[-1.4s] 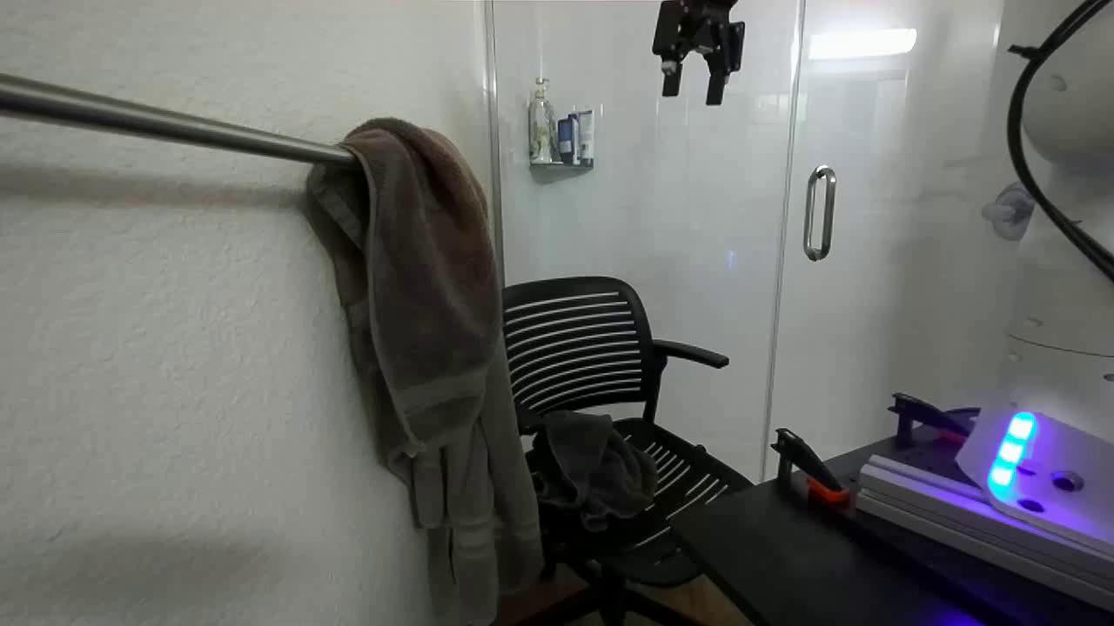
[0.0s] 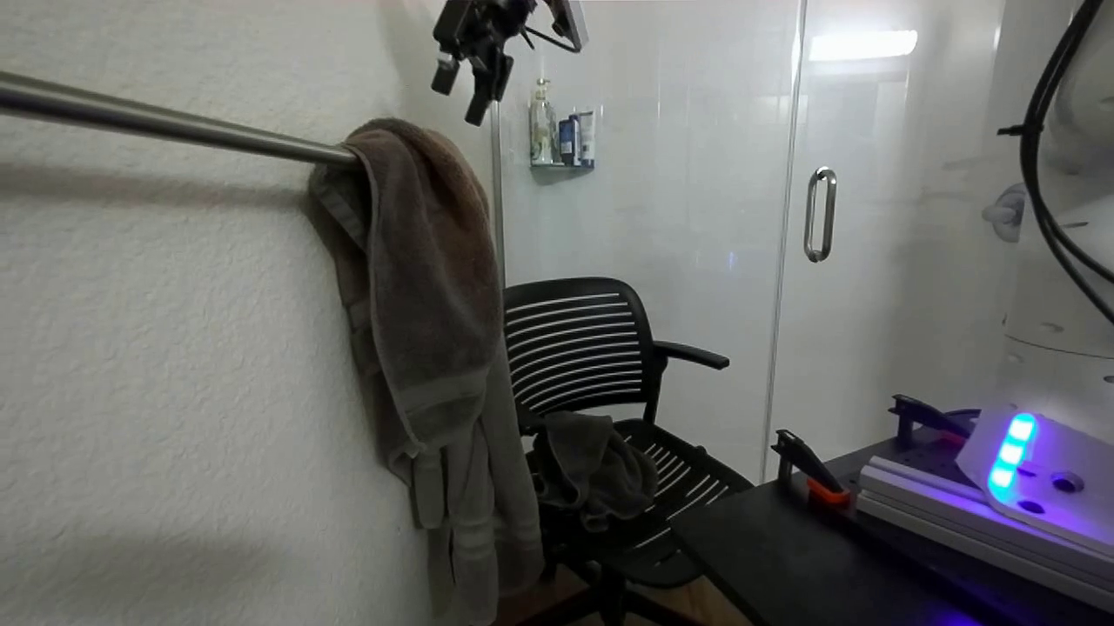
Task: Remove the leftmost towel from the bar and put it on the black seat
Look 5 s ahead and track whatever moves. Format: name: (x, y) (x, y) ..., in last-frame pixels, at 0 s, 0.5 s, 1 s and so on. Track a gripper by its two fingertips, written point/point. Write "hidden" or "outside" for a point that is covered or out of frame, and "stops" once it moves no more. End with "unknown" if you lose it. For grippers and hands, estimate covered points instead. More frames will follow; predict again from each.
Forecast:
brown hand towel: (407, 278) (407, 278) (407, 278) (407, 278) (421, 246) (437, 206) (454, 165) (549, 158) (656, 155) (603, 268) (661, 330)
robot gripper: (440, 92)/(473, 123) (439, 110)/(475, 139) (442, 135)/(480, 158) (444, 162)/(478, 174) (458, 130)/(484, 138) (476, 85)/(493, 90) (494, 39)/(502, 41) (563, 34)/(570, 36) (639, 36)/(646, 38) (636, 142)/(644, 144) (620, 221)/(630, 221)

